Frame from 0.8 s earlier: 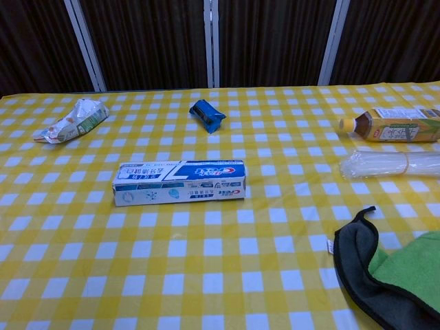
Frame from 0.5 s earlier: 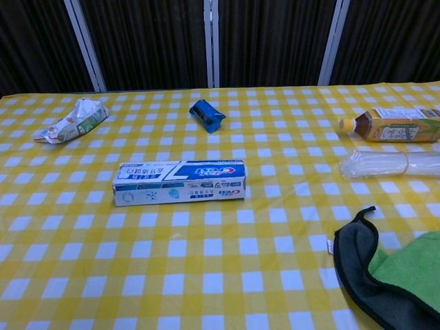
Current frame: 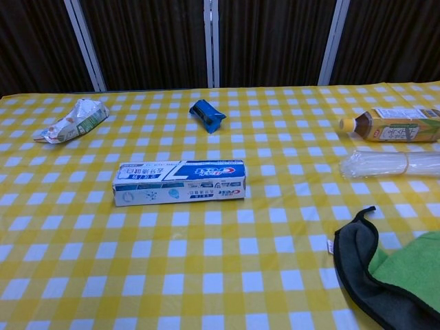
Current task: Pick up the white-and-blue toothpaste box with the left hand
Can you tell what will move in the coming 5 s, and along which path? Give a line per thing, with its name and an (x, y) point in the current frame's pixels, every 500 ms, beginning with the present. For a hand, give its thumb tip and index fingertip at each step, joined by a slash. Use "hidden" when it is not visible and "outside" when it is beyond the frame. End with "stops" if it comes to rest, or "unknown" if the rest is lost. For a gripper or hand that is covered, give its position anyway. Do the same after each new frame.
white-and-blue toothpaste box: (179, 183) (179, 183) (179, 183) (179, 183) (178, 184) (175, 183) (173, 140) (207, 82) (214, 35) (215, 27) (209, 52)
blue-and-white toothpaste tube: hidden hidden hidden hidden hidden hidden hidden hidden hidden (155, 109) (146, 121)
silver robot hand with black fingers: outside (13, 147)/(49, 68) (106, 161)/(136, 100) (173, 177)/(199, 129) (189, 192)/(211, 152) (194, 193)/(208, 162) (190, 152)/(207, 118) (222, 92)/(229, 47) (225, 36)/(221, 0) (224, 27)/(217, 1) (213, 63)/(215, 20)

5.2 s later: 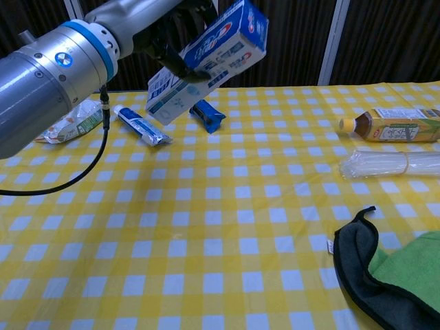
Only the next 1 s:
white-and-blue toothpaste box: (207, 63) (153, 171) (151, 190)
silver robot hand with black fingers: (209, 77)/(214, 27) (139, 171)/(163, 129) (70, 169)/(96, 91)

